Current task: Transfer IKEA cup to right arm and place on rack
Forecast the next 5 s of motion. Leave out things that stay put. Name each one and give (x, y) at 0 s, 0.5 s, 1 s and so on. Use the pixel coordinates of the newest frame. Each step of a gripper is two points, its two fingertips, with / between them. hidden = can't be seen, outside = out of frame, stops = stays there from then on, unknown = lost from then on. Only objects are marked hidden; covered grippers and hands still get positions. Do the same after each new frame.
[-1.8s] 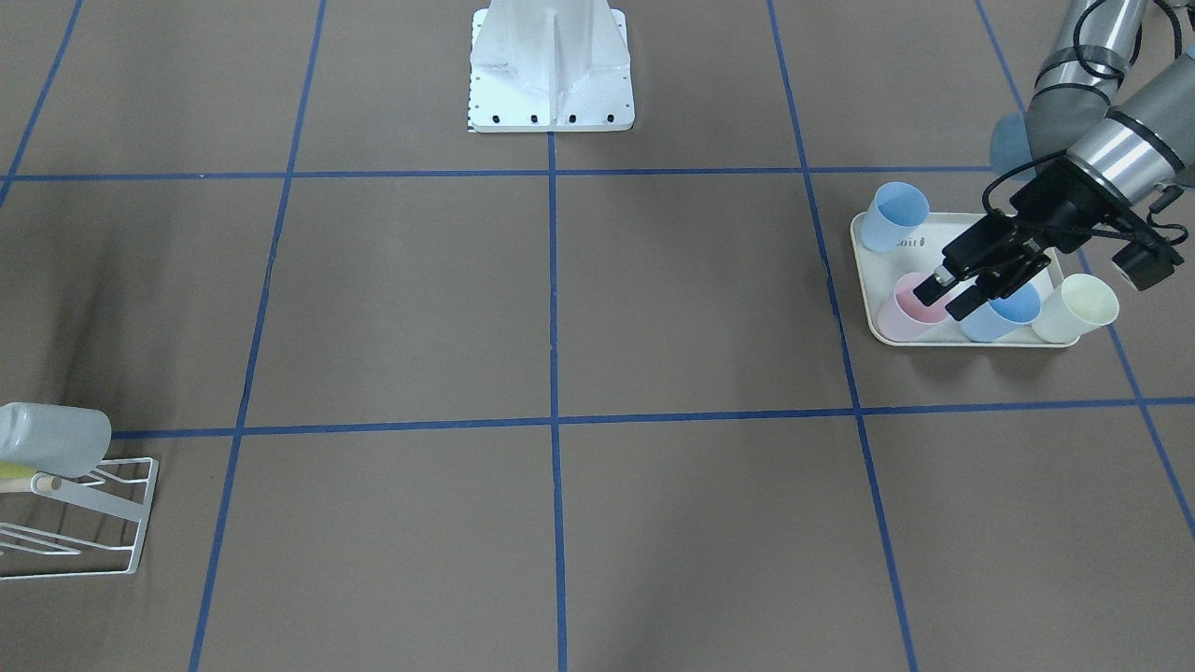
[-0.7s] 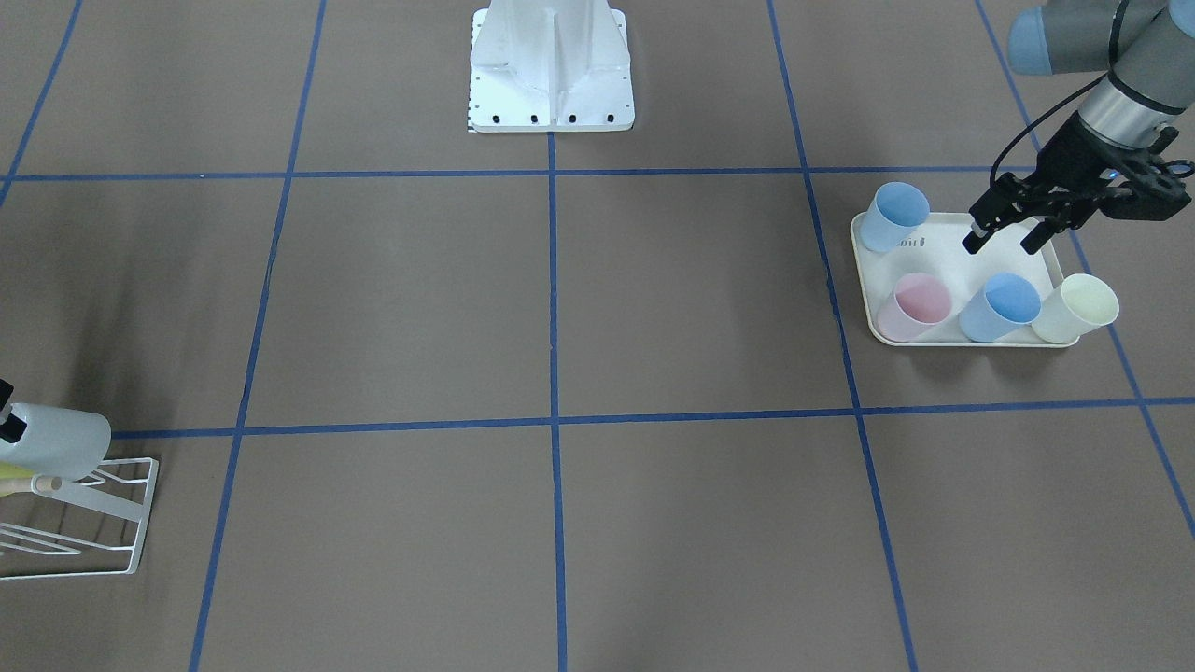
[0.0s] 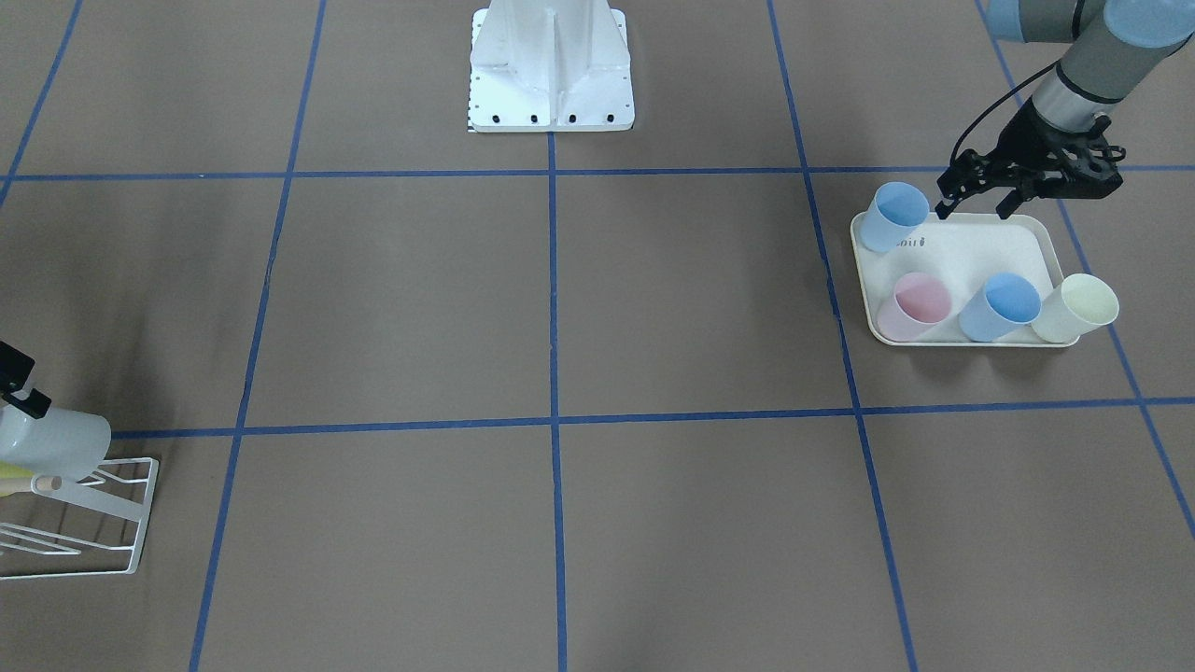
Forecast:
light blue cup: (893, 217) (893, 217) (892, 216) (875, 204) (846, 190) (722, 154) (597, 118) (530, 73) (496, 22) (493, 14) (490, 7)
robot's left gripper: (996, 217)/(940, 216) (965, 213)/(911, 210) (937, 214)/(909, 212) (911, 198)/(909, 198) (875, 192)/(874, 192) (720, 165)/(718, 165) (611, 118)/(610, 118) (541, 67)/(540, 67) (524, 16)/(524, 16) outside outside
robot's right gripper: (47, 412)/outside (47, 366)/outside (50, 330)/outside (60, 331)/outside (106, 333)/(35, 352) (211, 276)/(151, 295) (309, 161)/(274, 203) (374, 56)/(355, 127) outside/(432, 76) outside/(464, 53) outside/(472, 37)

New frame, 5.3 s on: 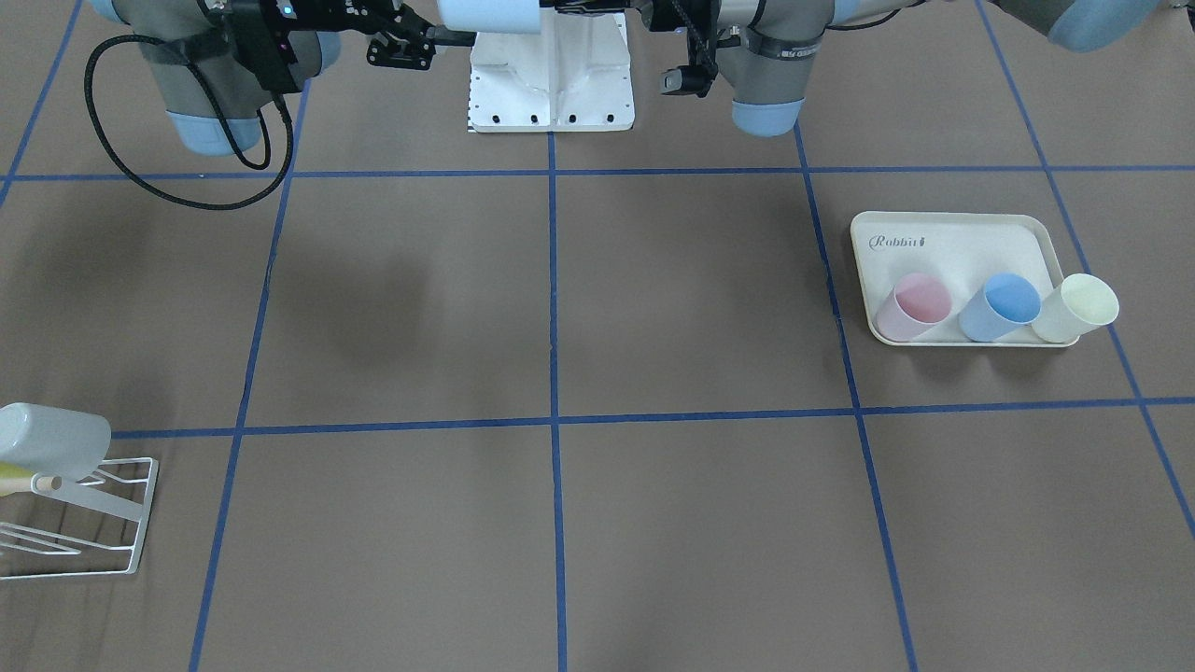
light blue cup: (489, 4) (482, 7) (422, 49) (257, 168) (91, 286) hidden hidden hidden hidden hidden hidden
robot's left gripper: outside outside (550, 29)/(563, 4) (638, 142)/(640, 108) (774, 251)/(748, 230) (896, 313)/(851, 302) (998, 330)/(936, 328) (1037, 321)/(969, 319) stops
robot's right gripper: outside/(474, 36) outside/(478, 31) (426, 5)/(434, 68) (293, 169)/(280, 217) (87, 270)/(53, 301) outside outside outside outside outside outside

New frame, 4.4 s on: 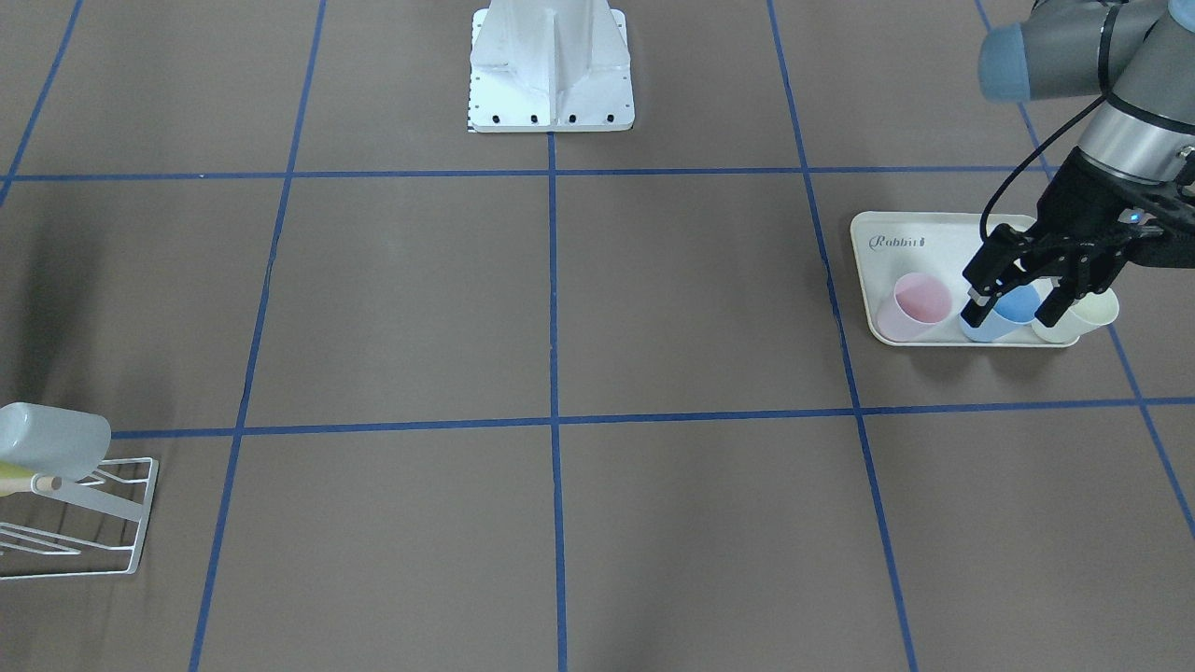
cream white cup: (1075, 308) (1075, 308) (1075, 308) (1075, 308) (1075, 308) (1075, 308) (1075, 308) (1075, 308) (1075, 308) (1105, 301) (1147, 290)
robot's left gripper: (1038, 322)/(970, 321) (1037, 321)/(968, 319) (1036, 320)/(967, 318) (1035, 319)/(966, 318) (1050, 317)/(979, 315) (1147, 305)/(1066, 299) (1154, 296)/(1081, 287) (1139, 296)/(1075, 289) (1135, 300)/(1081, 296) (1113, 302)/(1108, 302) outside
robot's right gripper: outside outside outside outside outside outside outside outside outside (9, 402)/outside (35, 398)/outside

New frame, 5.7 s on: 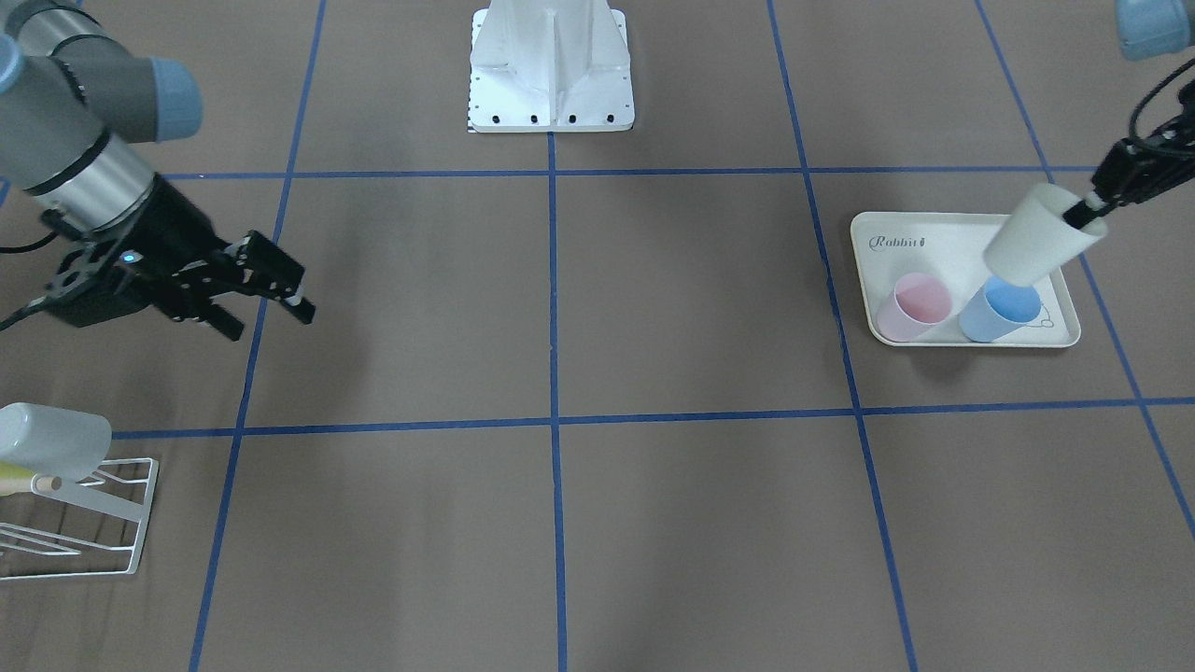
cream white cup: (1040, 235) (865, 169) (690, 102) (596, 49) (584, 25) (571, 2) (563, 1) (501, 45) (337, 175) (174, 305) (60, 396)
robot's left gripper: (1064, 224)/(1063, 224) (827, 196)/(826, 195) (675, 116)/(674, 115) (627, 57)/(627, 56) (608, 24)/(608, 23) outside outside (601, 30)/(616, 7) (714, 161)/(726, 127) (781, 242)/(768, 217) (823, 282)/(796, 264)
robot's right gripper: (310, 315)/(245, 332) (446, 190)/(409, 224) (493, 66)/(479, 122) (507, 6)/(507, 77) outside/(545, 42) outside/(555, 33) outside/(558, 25) outside/(547, 33) (450, 159)/(442, 209) (258, 314)/(224, 350) (3, 419)/outside

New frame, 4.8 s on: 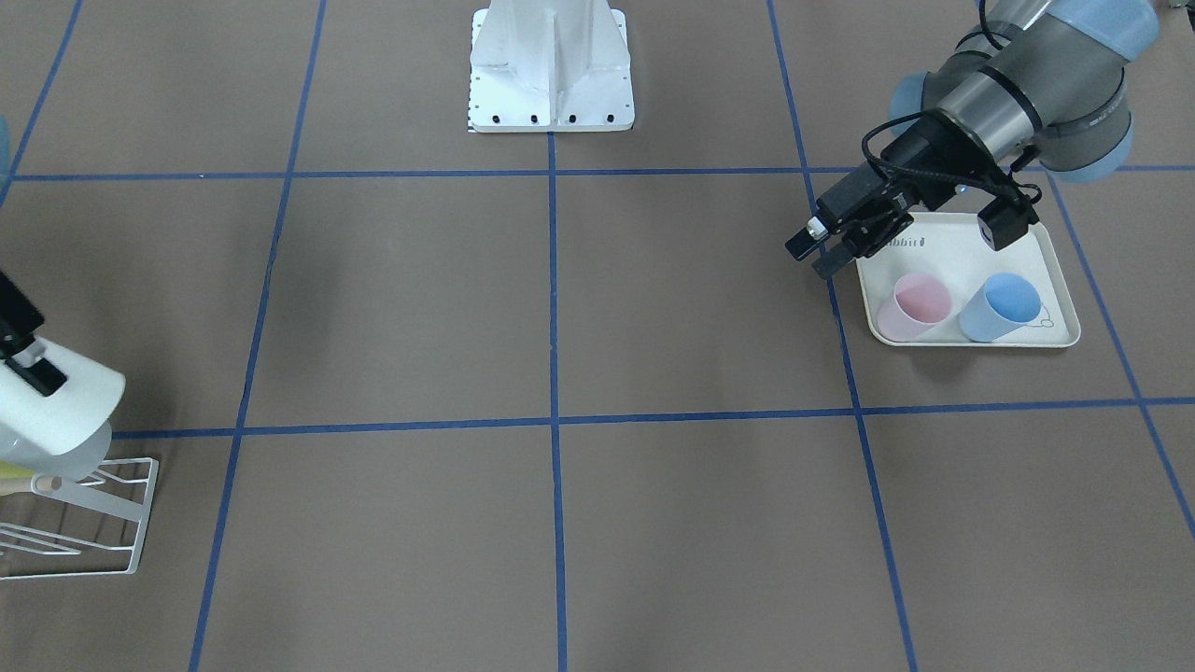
cream white cup: (60, 396) hidden hidden hidden hidden (0, 540) (8, 547) (15, 555) (20, 557) stops
robot's left gripper: (816, 273)/(791, 254) (841, 298)/(811, 284) (943, 329)/(897, 321) (1021, 343)/(962, 334) (1026, 343)/(967, 335) (1028, 342)/(969, 334) (1062, 347)/(999, 338) (1122, 340)/(1053, 339) (1106, 313)/(1041, 315) (1069, 308)/(1011, 309) (1016, 306)/(1010, 306)
robot's right gripper: (62, 390)/(6, 417) outside outside outside outside outside outside (7, 548)/outside (30, 541)/outside (29, 551)/outside outside

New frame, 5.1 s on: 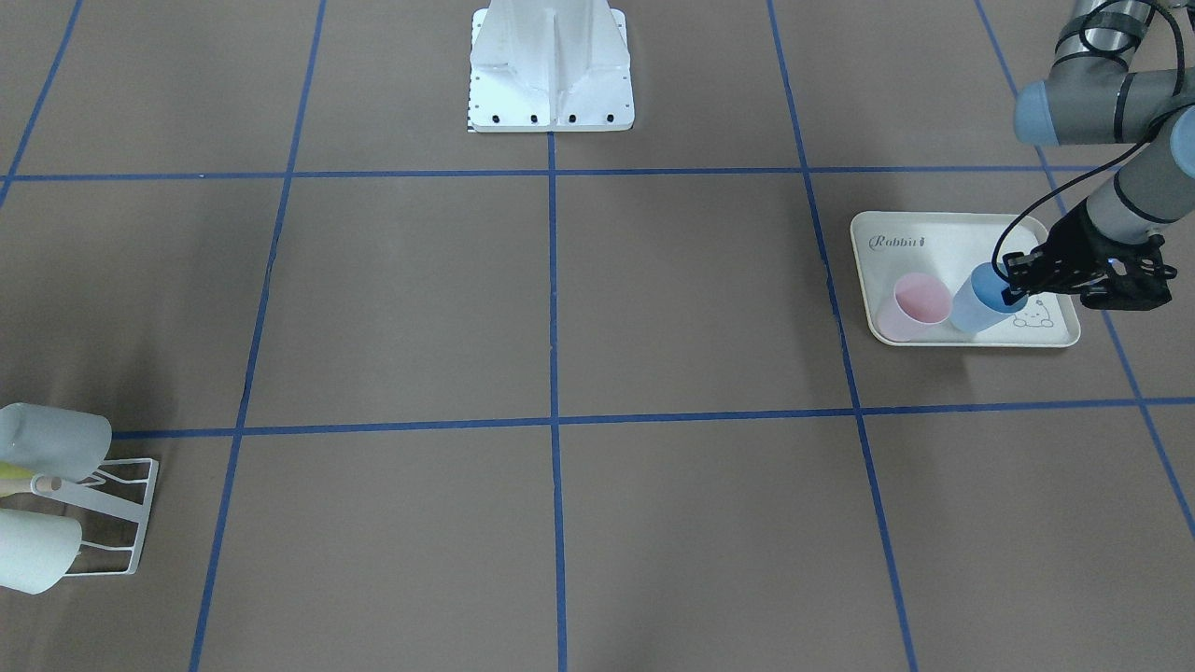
blue cup: (988, 297) (968, 253) (905, 208) (760, 159) (627, 109) (579, 55) (543, 20) (524, 9) stops
robot's left gripper: (1009, 300)/(1007, 300) (1030, 261)/(1029, 261) (927, 210)/(926, 210) (733, 178)/(732, 178) (646, 119)/(645, 119) (588, 54)/(588, 53) (556, 22)/(556, 21) (537, 8)/(537, 7) (528, 7)/(528, 6) stops
robot's right gripper: outside (62, 394)/outside (251, 292)/(178, 300) (373, 211)/(318, 229) (386, 131)/(361, 173) (437, 66)/(428, 128) outside/(473, 74) outside/(497, 42) outside/(505, 34) outside/(508, 30) outside/(508, 28)

